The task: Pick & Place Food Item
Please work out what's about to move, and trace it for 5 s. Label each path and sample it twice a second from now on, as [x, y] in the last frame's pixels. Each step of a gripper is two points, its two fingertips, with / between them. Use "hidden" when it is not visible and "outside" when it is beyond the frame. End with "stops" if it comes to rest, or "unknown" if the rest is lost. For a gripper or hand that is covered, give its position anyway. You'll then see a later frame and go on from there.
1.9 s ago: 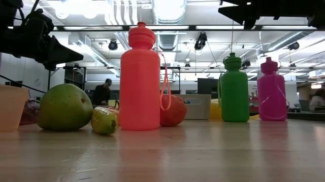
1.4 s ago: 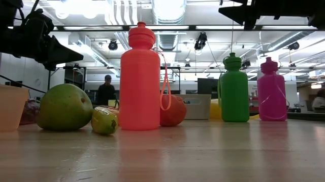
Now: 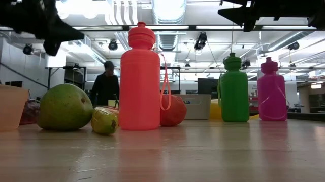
red water bottle: [141, 81] [141, 81] [141, 81] [141, 81] [141, 81] [141, 81] [141, 81] [141, 81] [142, 81] [141, 81] [142, 73]
robot's left gripper: [85, 37]/[85, 37] [108, 34]/[109, 33] [120, 20]/[120, 2] [133, 13]/outside [138, 18]/outside [140, 32]/[143, 17] [140, 44]/[144, 31] [142, 53]/[147, 43] [146, 50]/[151, 39] [147, 48]/[151, 40] [148, 45]/[153, 38]

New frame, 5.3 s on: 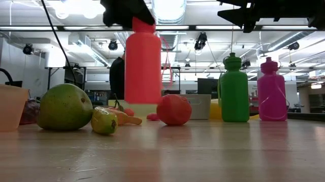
red water bottle: [144, 60] [99, 45] [55, 30] [18, 17] [20, 15] [59, 14] [71, 29] [78, 21] [42, 16] [2, 10] hidden
robot's left gripper: [147, 31]/[152, 23] [115, 4]/outside [68, 1]/outside outside outside outside outside outside outside outside outside

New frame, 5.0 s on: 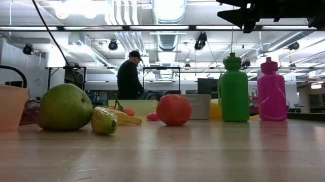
robot's left gripper: outside outside outside outside outside outside outside outside outside [80, 10]/outside [139, 17]/[146, 9]

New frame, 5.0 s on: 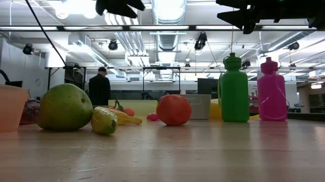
robot's left gripper: [139, 17]/[146, 9] [154, 27]/[159, 17] [155, 30]/[160, 20] [155, 30]/[160, 21] [155, 30]/[160, 21] [154, 33]/[158, 25] [153, 36]/[157, 28] stops
robot's right gripper: [216, 1]/[217, 16] [216, 1]/[217, 16] [216, 1]/[217, 16] [216, 1]/[217, 16] outside/[217, 14] [220, 12]/[224, 24] [235, 7]/[242, 15] [226, 31]/[236, 34] [225, 46]/[236, 49] [222, 57]/[231, 60] [221, 53]/[230, 57]

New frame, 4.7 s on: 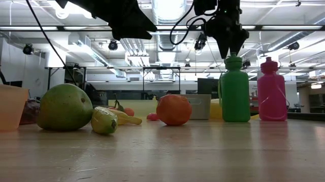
green water bottle: [235, 90] [235, 90] [235, 90] [235, 90] [235, 90] [235, 90] [235, 90] [235, 90] [232, 86] [231, 70] [228, 59]
robot's right gripper: [224, 59]/[233, 61] [221, 52]/[229, 57] [230, 50]/[236, 55] [230, 60]/[236, 65] [231, 67]/[236, 71] [231, 67]/[236, 71] [232, 67]/[235, 70] [231, 67]/[235, 70] [230, 63]/[233, 66] [231, 40]/[232, 47] [229, 19]/[226, 31]

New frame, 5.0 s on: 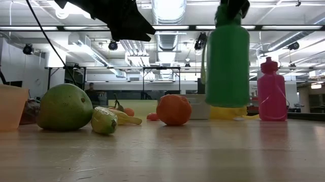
green water bottle: [228, 59] [189, 33] [170, 41] [163, 50] [160, 53] [163, 56] [166, 63] stops
robot's right gripper: [229, 19]/[226, 31] outside/[193, 2] outside/[177, 5] outside outside/[170, 7] outside/[172, 7] outside/[174, 15] outside/[170, 20] outside/[170, 17] outside/[179, 18] outside/[182, 19]

